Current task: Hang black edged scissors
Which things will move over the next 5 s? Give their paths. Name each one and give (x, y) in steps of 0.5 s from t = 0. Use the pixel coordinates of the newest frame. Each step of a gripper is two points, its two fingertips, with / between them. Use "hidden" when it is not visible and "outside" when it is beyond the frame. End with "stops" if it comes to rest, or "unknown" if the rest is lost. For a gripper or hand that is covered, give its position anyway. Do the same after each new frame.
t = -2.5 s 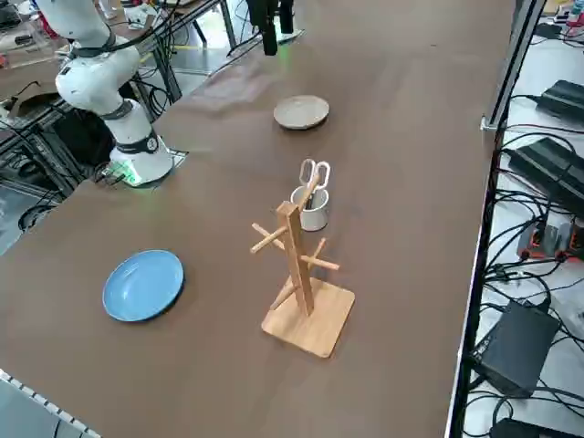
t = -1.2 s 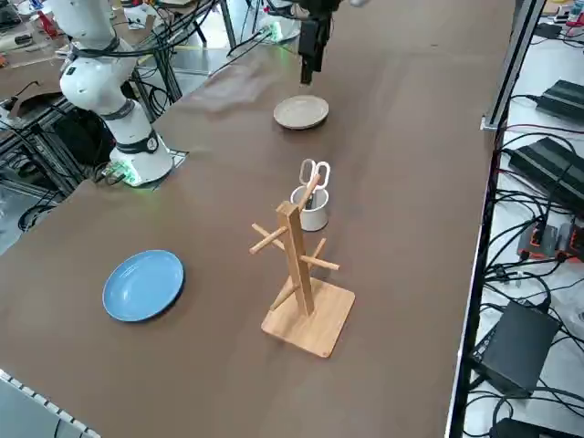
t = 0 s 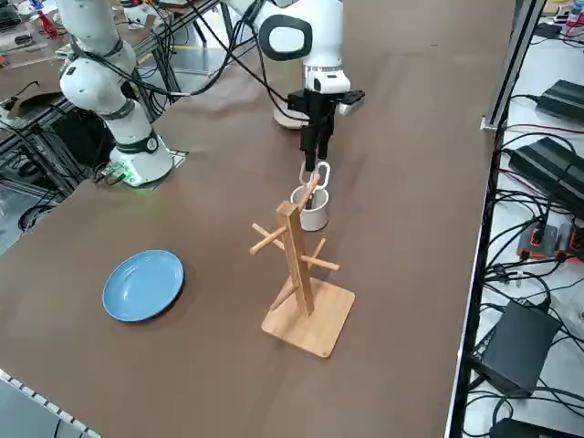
white-handled scissors with black blades: (313, 185) (313, 185) (313, 185) (313, 174) (314, 163) (315, 148) (321, 120) (319, 140) (317, 161) (316, 173) (316, 177)
gripper: (311, 171)/(323, 160) (307, 177)/(320, 166) (310, 182)/(317, 176) (313, 179)/(317, 176) (314, 166)/(316, 165) (317, 139)/(320, 137) (317, 114)/(321, 111) (303, 129)/(308, 124) (308, 157)/(314, 151) (305, 172)/(311, 165) (306, 173)/(312, 166)

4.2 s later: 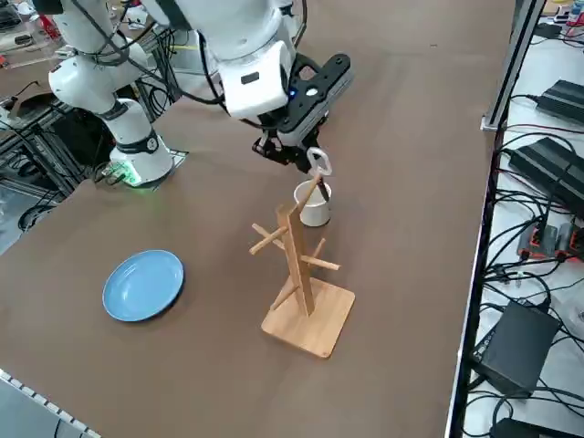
white-handled scissors with black blades: (316, 172) (316, 175) (313, 180) (308, 187) (302, 195) (291, 208) (288, 214) stops
gripper: (307, 167)/(313, 161) (306, 171)/(312, 165) (305, 175)/(310, 168) (299, 182)/(304, 176) (295, 193)/(301, 187) (284, 210)/(290, 204) (282, 221)/(298, 205) (281, 213)/(316, 176) (300, 136)/(327, 104) (302, 83)/(326, 56) (299, 65)/(321, 40)

